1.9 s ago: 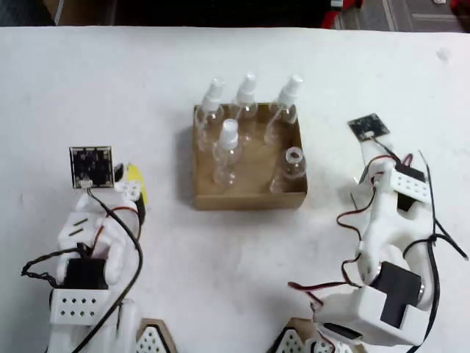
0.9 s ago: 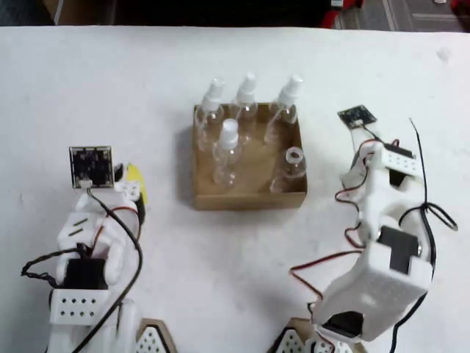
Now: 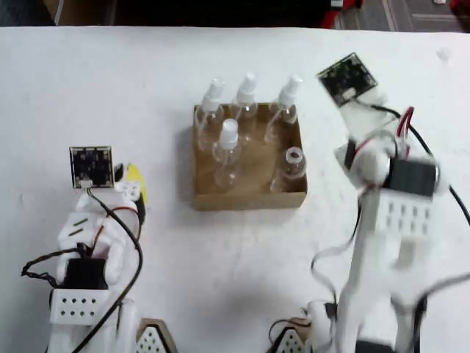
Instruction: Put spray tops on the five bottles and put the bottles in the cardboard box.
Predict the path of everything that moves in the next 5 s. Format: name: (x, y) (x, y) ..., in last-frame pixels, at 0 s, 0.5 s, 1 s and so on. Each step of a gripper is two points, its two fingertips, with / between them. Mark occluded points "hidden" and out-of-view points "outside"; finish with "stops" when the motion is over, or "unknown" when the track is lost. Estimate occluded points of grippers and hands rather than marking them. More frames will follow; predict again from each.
white spray top: hidden (383, 152) (367, 134) (350, 115) (329, 107) (306, 105) (296, 102) (307, 96) (314, 94) (306, 105) (297, 117)
right gripper: (369, 169)/(386, 160) (369, 140)/(395, 137) (352, 121)/(380, 118) (336, 102)/(365, 99) (316, 94)/(343, 90) (293, 92)/(316, 87) (283, 89)/(305, 84) (294, 84)/(318, 80) (302, 82)/(326, 79) (294, 93)/(316, 90) (286, 104)/(306, 100)

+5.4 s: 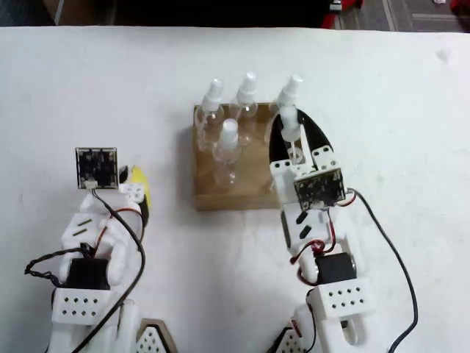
white spray top: (290, 126) (293, 131) (296, 136) (298, 142) (296, 147) (294, 152) stops
left gripper: (127, 165)/(134, 165) (127, 165)/(134, 165) (127, 165)/(134, 165) (127, 165)/(134, 165) (127, 165)/(134, 164) (126, 164)/(134, 163) (103, 174)/(111, 172) (73, 186)/(83, 183) (43, 198)/(54, 194) (30, 229)/(42, 227) (84, 178)/(94, 177)
right gripper: (279, 113)/(298, 109) (283, 120)/(302, 116) (287, 126)/(306, 124) (293, 127)/(314, 126) (307, 110)/(338, 111) (320, 93)/(362, 95) (337, 141)/(372, 141) (354, 204)/(378, 203) (372, 267)/(385, 265) (368, 279)/(378, 277) (350, 246)/(360, 246)

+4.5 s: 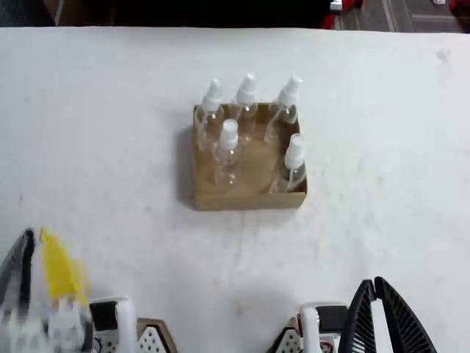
left gripper: (30, 229)/(42, 227) (84, 178)/(94, 177) (130, 204)/(138, 205) (132, 216)/(140, 217) (134, 228)/(142, 228) (135, 237)/(143, 237) stops
right gripper: (368, 279)/(378, 277) (350, 246)/(360, 246) (309, 201)/(316, 202) (318, 217)/(326, 219) (327, 233)/(335, 235) (334, 246)/(342, 248) (334, 246)/(342, 248) (330, 245)/(338, 246) (326, 243)/(334, 244) stops

